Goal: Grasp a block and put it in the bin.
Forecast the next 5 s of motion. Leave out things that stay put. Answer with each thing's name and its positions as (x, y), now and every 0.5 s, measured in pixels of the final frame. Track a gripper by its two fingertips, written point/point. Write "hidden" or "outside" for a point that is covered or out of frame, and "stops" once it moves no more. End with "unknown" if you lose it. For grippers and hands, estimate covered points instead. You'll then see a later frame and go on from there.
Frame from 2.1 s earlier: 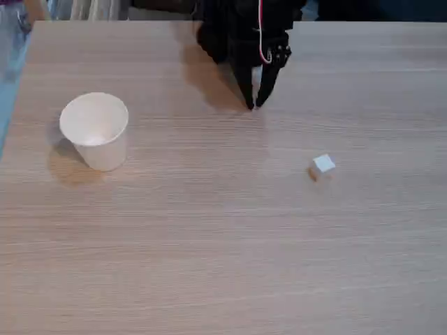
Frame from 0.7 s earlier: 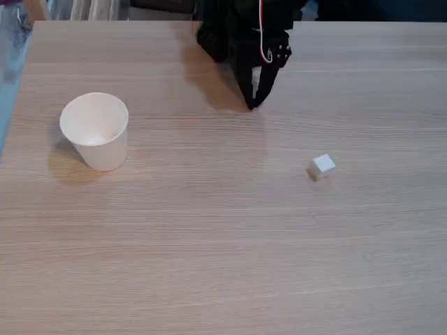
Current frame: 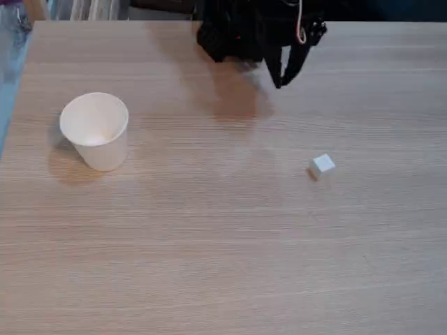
small white block: (322, 166) (322, 166) (322, 166) (322, 166) (322, 166) (322, 166) (322, 166) (322, 166) (322, 166) (320, 167) (296, 163)
gripper: (280, 87)/(281, 87) (294, 111)/(316, 106) (293, 127)/(322, 119) (295, 139)/(325, 131) (305, 146)/(334, 137) (314, 157)/(344, 148) (309, 167)/(339, 158) (310, 172)/(339, 163) (310, 176)/(338, 168) (307, 177)/(319, 174) (306, 173)/(318, 169)

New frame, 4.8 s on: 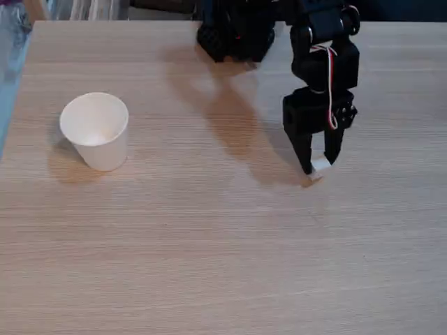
small white block: (319, 167) (261, 157) (175, 126) (122, 98) (109, 107) (92, 105) (92, 130) hidden hidden hidden hidden
gripper: (309, 175)/(321, 171) (274, 169)/(288, 167) (151, 132)/(166, 137) (115, 102)/(128, 109) (102, 111)/(115, 119) (84, 108)/(96, 116) (81, 107)/(102, 121) (86, 111)/(118, 130) (161, 131)/(164, 132) (233, 130)/(233, 130) (246, 128)/(246, 128)

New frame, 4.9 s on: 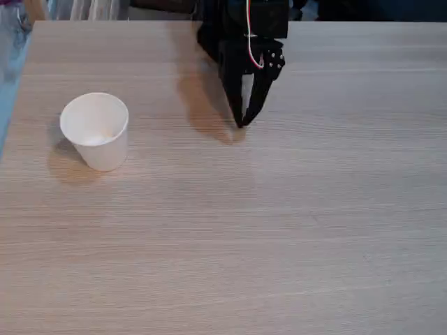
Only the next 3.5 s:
gripper: (244, 128)/(244, 128) (247, 123)/(248, 123) (248, 114)/(248, 114) (234, 109)/(250, 109) stops

